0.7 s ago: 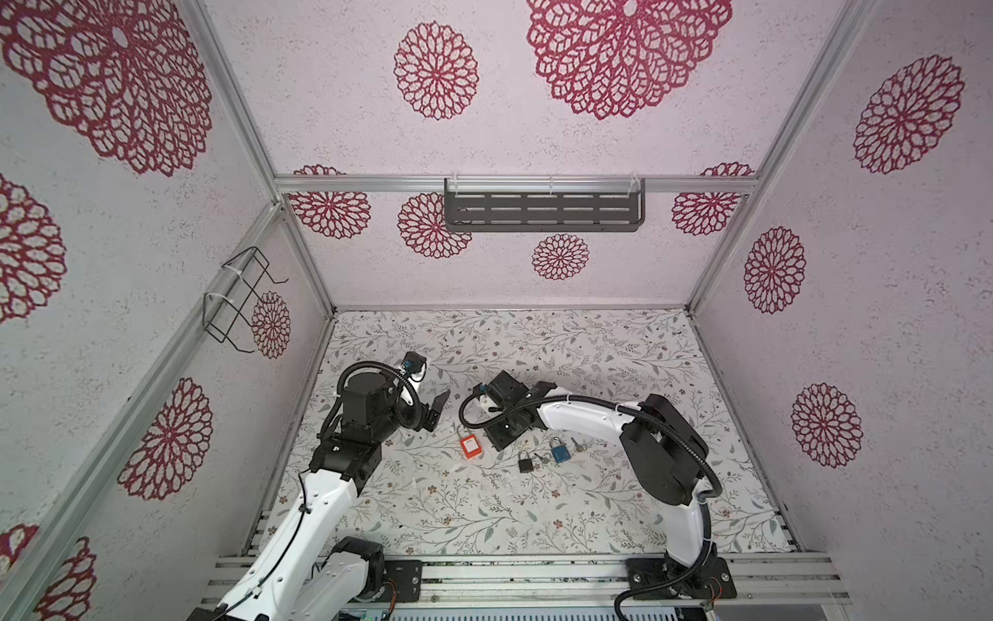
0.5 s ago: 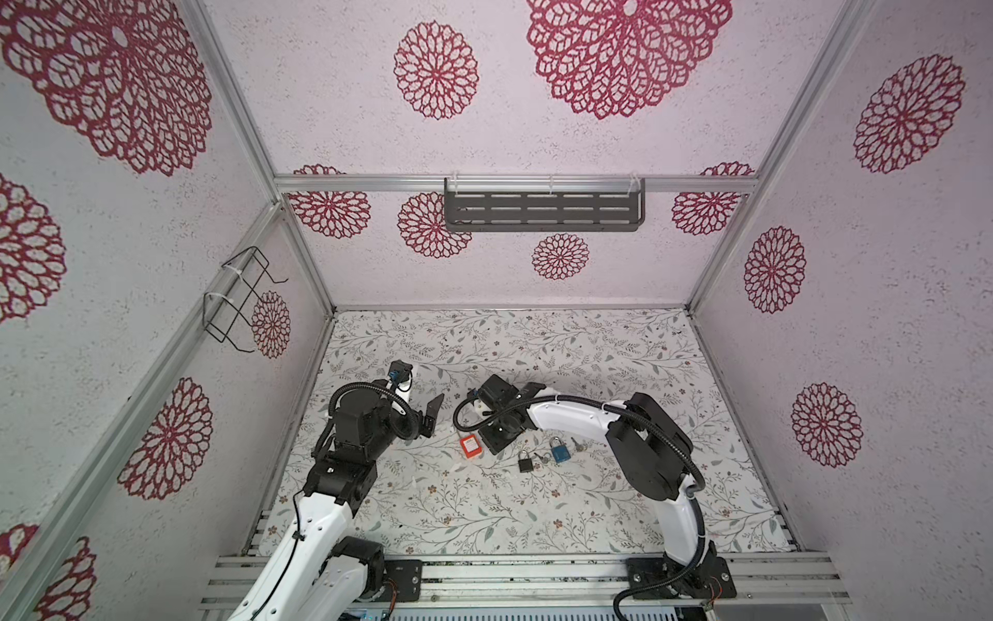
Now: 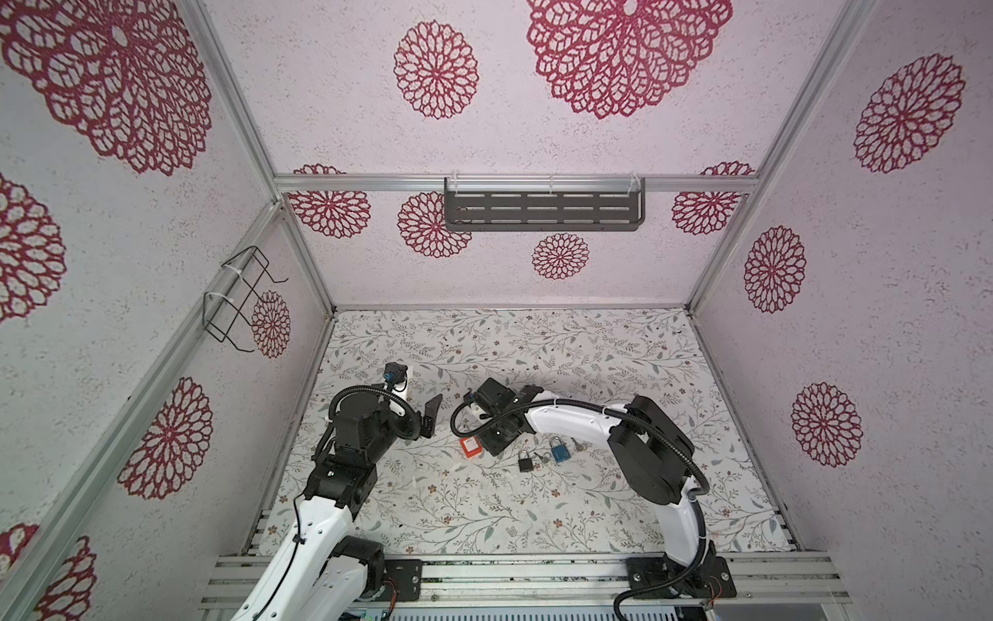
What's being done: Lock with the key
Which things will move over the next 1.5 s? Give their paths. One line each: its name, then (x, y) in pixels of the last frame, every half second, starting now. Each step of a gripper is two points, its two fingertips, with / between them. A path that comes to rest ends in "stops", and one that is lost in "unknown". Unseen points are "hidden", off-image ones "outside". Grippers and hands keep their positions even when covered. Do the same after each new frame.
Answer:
robot's left gripper: (401, 384)/(440, 396) (351, 382)/(392, 377) (348, 395)/(387, 389) (339, 386)/(376, 378)
robot's right gripper: (485, 446)/(494, 438) (557, 380)/(594, 365) (639, 401)/(679, 404) (644, 393)/(684, 399)

